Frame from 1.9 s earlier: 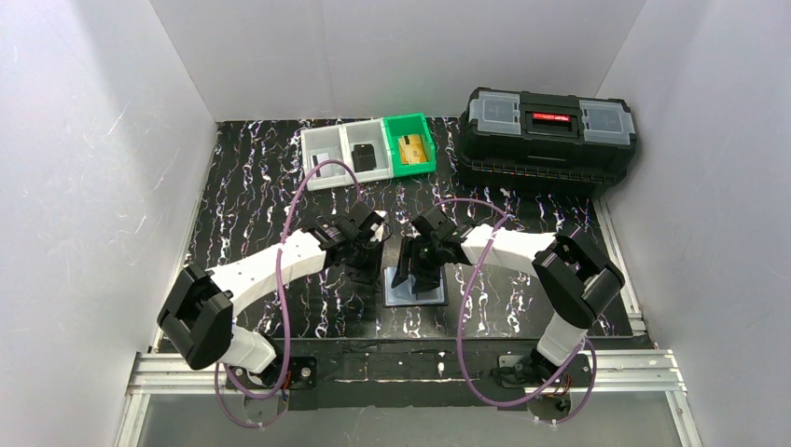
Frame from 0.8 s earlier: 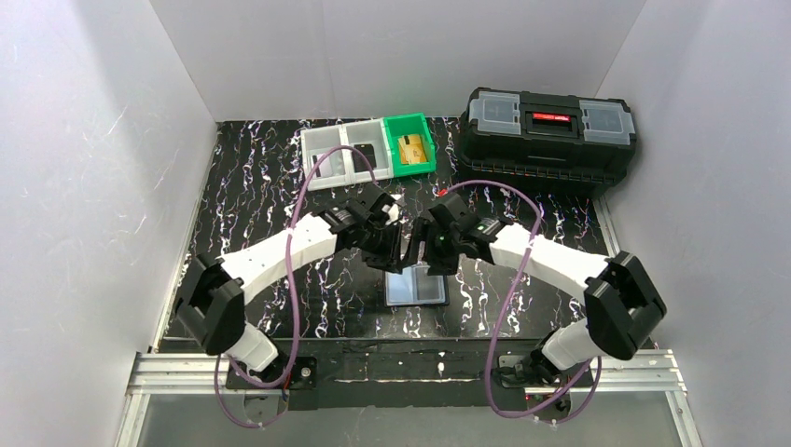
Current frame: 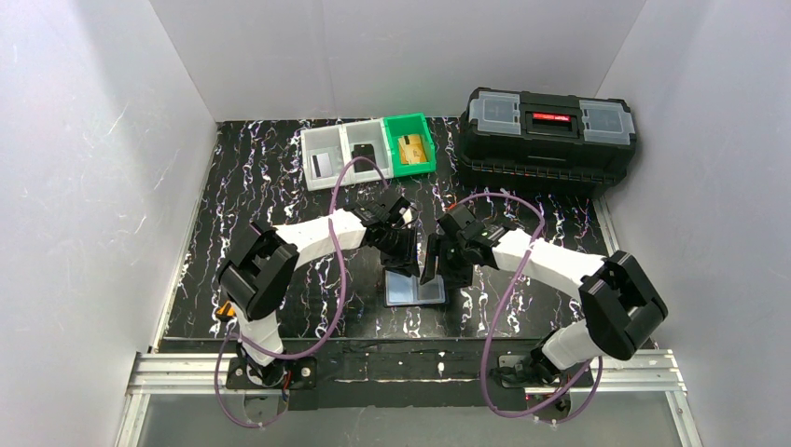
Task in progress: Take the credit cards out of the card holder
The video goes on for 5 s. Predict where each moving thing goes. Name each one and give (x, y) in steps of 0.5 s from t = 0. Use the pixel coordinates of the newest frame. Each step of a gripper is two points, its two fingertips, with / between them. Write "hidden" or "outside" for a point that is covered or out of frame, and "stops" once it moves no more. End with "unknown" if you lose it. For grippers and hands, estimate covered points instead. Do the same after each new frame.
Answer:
robot's left gripper: (413, 274)/(418, 274) (413, 279)/(419, 279) (414, 285)/(419, 284) (416, 285)/(418, 285) (414, 285)/(414, 285) (414, 285)/(414, 285) (414, 285)/(414, 285) (414, 285)/(414, 285) (411, 285)/(412, 285) (391, 286)/(394, 286) (385, 284)/(387, 284)
robot's right gripper: (421, 281)/(445, 286) (427, 286)/(441, 289) (431, 290)/(435, 291) (425, 290)/(428, 291) (422, 281)/(436, 284) (422, 283)/(437, 287) (424, 285)/(439, 289) (422, 287)/(438, 291) (425, 287)/(426, 287) (422, 286)/(432, 289) (405, 273)/(418, 277)

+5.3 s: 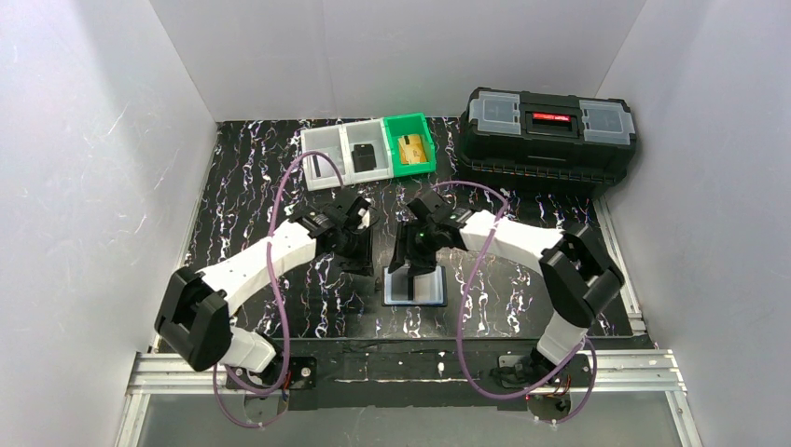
black credit card: (409, 284) (402, 284) (400, 284) (401, 284) (403, 284) (410, 284) (407, 284) (416, 283) (427, 276) (426, 245) (417, 228)
robot's left gripper: (369, 272)/(372, 273) (390, 275)/(391, 275) (392, 281)/(392, 281) (392, 282)/(392, 282) (392, 282)/(392, 282) (392, 282)/(392, 282) (393, 282)/(393, 282) (393, 282)/(393, 282) (392, 264)/(406, 265) (385, 223)/(403, 217) (404, 225)/(411, 217)
robot's right gripper: (389, 269)/(407, 274) (405, 280)/(416, 285) (406, 283)/(415, 287) (408, 287)/(412, 289) (411, 287)/(411, 287) (416, 284)/(421, 288) (412, 286)/(414, 288) (426, 281)/(426, 281) (434, 270)/(434, 270) (432, 237)/(432, 237) (423, 221)/(423, 221)

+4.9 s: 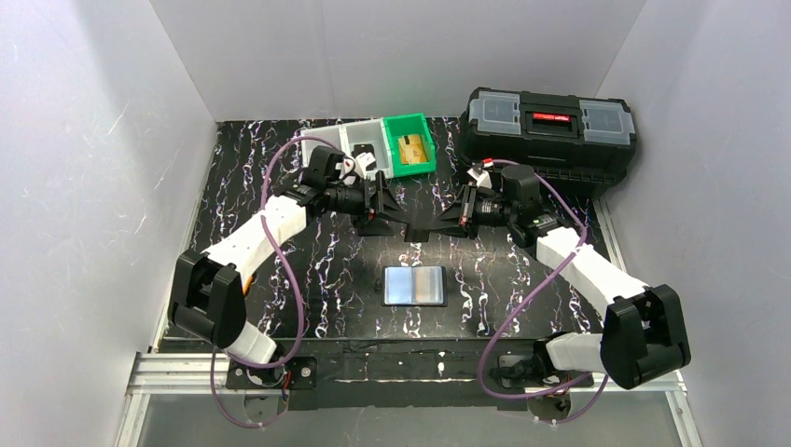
black credit card: (418, 230) (413, 224) (413, 219) (385, 166) (363, 157) stops
robot's left gripper: (395, 230)/(408, 221) (409, 221)/(411, 218) (411, 221)/(411, 221) (376, 161)/(376, 161) (366, 143)/(366, 143) (355, 135)/(367, 131) (349, 147)/(365, 141) (394, 246)/(412, 247) (418, 274)/(434, 280) (424, 286)/(437, 293) (428, 288)/(430, 289)
robot's right gripper: (426, 226)/(426, 226) (422, 220)/(422, 220) (420, 218)/(432, 237) (443, 229)/(467, 245) (452, 239)/(478, 254) (451, 242)/(478, 256) (449, 244)/(477, 258) (454, 245)/(483, 260) (472, 251)/(501, 270) (472, 255)/(501, 274) (467, 258)/(496, 277)

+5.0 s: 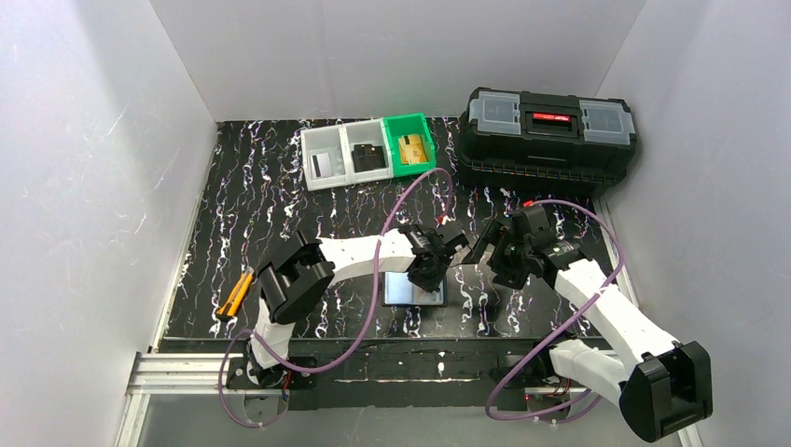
robot's left gripper: (429, 289)/(429, 289) (428, 288)/(428, 288) (428, 288)/(428, 288) (428, 288)/(428, 288) (413, 280)/(416, 281) (394, 288)/(394, 288) stops
robot's right gripper: (464, 260)/(492, 279) (451, 273)/(462, 282) (436, 283)/(445, 291) (432, 288)/(441, 295) (435, 288)/(442, 294) (429, 278)/(439, 283) (423, 285)/(433, 290) (417, 284)/(432, 290) (416, 282)/(431, 288) (408, 280)/(425, 287) (403, 280)/(422, 289)

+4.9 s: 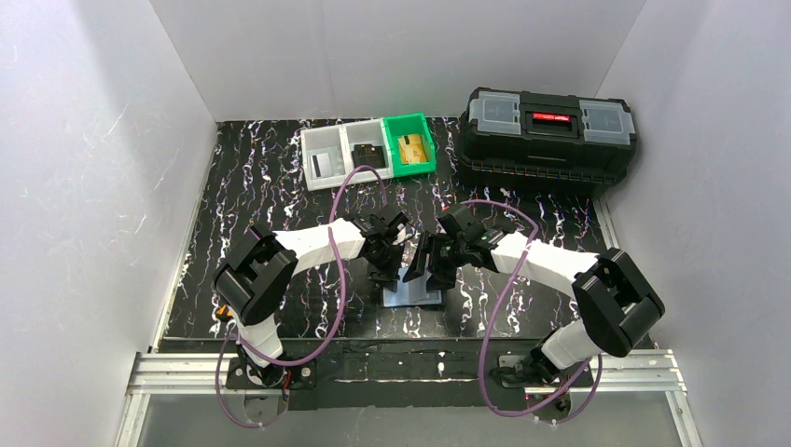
robot's left gripper: (396, 289)/(396, 289) (392, 290)/(392, 290) (389, 286)/(389, 286) (393, 281)/(393, 281) (388, 286)/(388, 286) (390, 285)/(390, 285) (391, 287)/(391, 287) (379, 283)/(379, 283) (384, 277)/(384, 277) (389, 281)/(389, 281) (389, 282)/(389, 282)
robot's right gripper: (404, 279)/(423, 288) (406, 279)/(425, 288) (407, 276)/(421, 282) (401, 275)/(416, 280) (392, 275)/(415, 282) (386, 277)/(410, 284) (382, 278)/(407, 284) (396, 282)/(419, 289) (399, 278)/(414, 286) (404, 285)/(416, 290) (405, 289)/(411, 292)

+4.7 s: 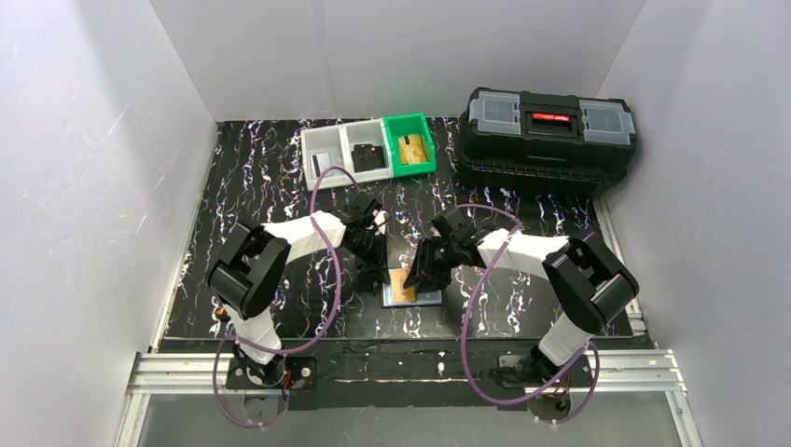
orange credit card: (402, 285) (402, 285) (402, 285) (413, 273) (425, 260) (420, 230) (417, 223) (416, 208) (412, 167) (412, 156) (413, 152)
robot's left gripper: (389, 281)/(389, 281) (389, 282)/(389, 282) (389, 282)/(389, 282) (389, 282)/(389, 282) (389, 281)/(389, 281) (386, 243)/(408, 239) (406, 228)/(419, 216) (415, 213)/(415, 213) (415, 188)/(415, 188) (408, 148)/(408, 148) (409, 138)/(409, 138)
robot's right gripper: (405, 285)/(416, 290) (405, 289)/(411, 292) (410, 290)/(410, 290) (419, 286)/(419, 286) (424, 279)/(424, 279) (433, 254)/(433, 254) (425, 229)/(425, 229) (424, 226)/(424, 226) (429, 223)/(449, 242) (452, 233)/(475, 250) (458, 246)/(483, 262)

